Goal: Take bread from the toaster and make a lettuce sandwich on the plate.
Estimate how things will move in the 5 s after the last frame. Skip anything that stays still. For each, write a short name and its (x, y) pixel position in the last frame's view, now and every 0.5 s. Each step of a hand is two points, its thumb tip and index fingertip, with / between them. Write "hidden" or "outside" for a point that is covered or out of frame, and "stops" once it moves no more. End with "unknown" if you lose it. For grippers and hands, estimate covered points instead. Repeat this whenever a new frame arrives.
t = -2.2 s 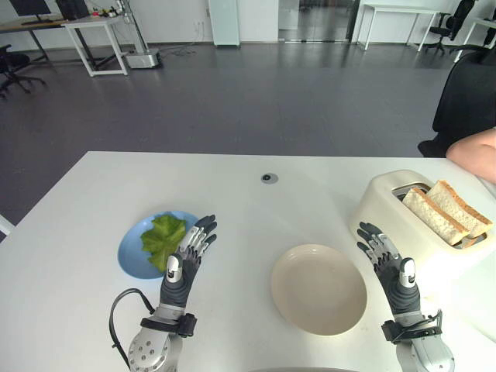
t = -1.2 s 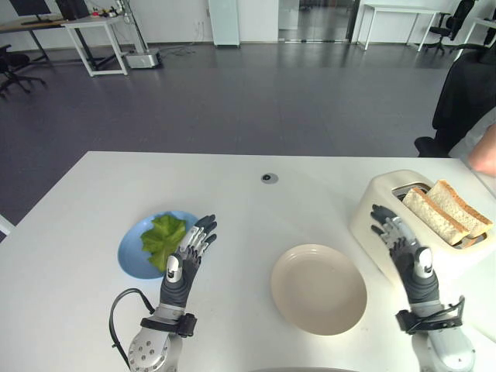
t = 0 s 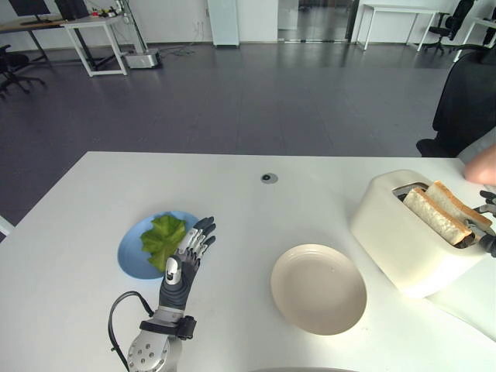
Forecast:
white bread slice: (454, 216) (453, 184) (414, 150) (322, 278) (317, 286) stops
green lettuce leaf: (164, 241) (164, 241) (164, 241) (164, 241) (164, 241) (164, 241) (164, 241) (177, 234) (190, 227) (241, 235) (314, 269)
left robot hand: (172, 260)/(212, 218) (172, 259)/(212, 218) (172, 259)/(212, 217) (169, 257)/(210, 214) (163, 251)/(203, 208) (163, 249)/(179, 209) (164, 254)/(152, 220) (171, 244)/(165, 214) (179, 233)/(178, 208) (225, 235)/(230, 215) (305, 271)/(311, 239)
right robot hand: (467, 223)/(475, 209) (481, 193)/(490, 177) (464, 169)/(465, 149) (347, 265)/(345, 246) (359, 252)/(352, 223) (379, 244)/(362, 212) (392, 246)/(360, 219) (393, 245)/(360, 218) (393, 245)/(360, 218) (396, 243)/(362, 215) (414, 233)/(378, 192)

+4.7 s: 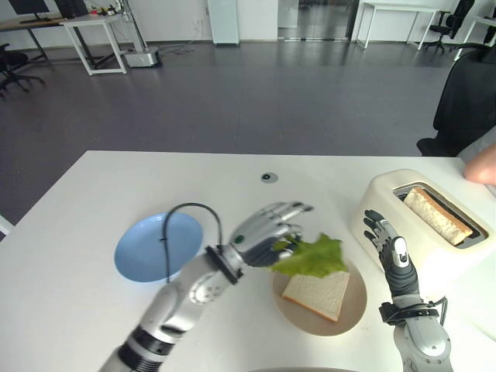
white bread slice: (317, 286) (317, 286) (317, 286) (317, 286) (317, 286) (317, 286) (317, 286) (315, 287) (320, 281) (320, 281) (300, 241)
white bread slice: (432, 222) (432, 222) (432, 222) (432, 220) (442, 205) (366, 239) (317, 288) (320, 283) (326, 276) (326, 276) (303, 237)
green lettuce leaf: (310, 257) (316, 275) (319, 287) (319, 287) (319, 287) (319, 287) (319, 288) (316, 290) (319, 282) (319, 282) (299, 243)
beige plate: (319, 290) (319, 290) (319, 290) (319, 290) (319, 290) (319, 290) (318, 290) (318, 290) (323, 283) (323, 283) (300, 243)
left robot hand: (291, 252)/(299, 232) (311, 280)/(317, 242) (301, 263)/(304, 219) (200, 236)/(229, 194) (171, 239)/(210, 195) (172, 240)/(211, 193) (171, 242)/(211, 194) (171, 245)/(211, 197) (183, 255)/(220, 210) (255, 335)/(270, 317) (288, 303)/(294, 292)
right robot hand: (400, 240)/(366, 212) (421, 229)/(383, 183) (446, 212)/(438, 158) (437, 219)/(452, 193) (451, 201)/(467, 186) (381, 224)/(391, 208) (329, 269)/(333, 254) (339, 269)/(338, 251) (380, 265)/(346, 232) (373, 349)/(355, 336) (324, 305)/(319, 294)

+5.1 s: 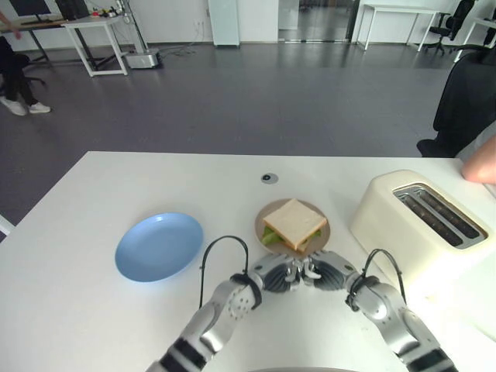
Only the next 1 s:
white bread slice: (292, 227) (291, 201) (291, 203)
white bread slice: (295, 222) (295, 195) (294, 198)
green lettuce leaf: (291, 229) (290, 202) (290, 204)
beige plate: (292, 229) (292, 201) (292, 203)
left robot hand: (293, 284)/(298, 272) (295, 245)/(289, 215) (214, 245)/(242, 212)
right robot hand: (308, 281)/(305, 269) (293, 242)/(305, 212) (385, 267)/(357, 229)

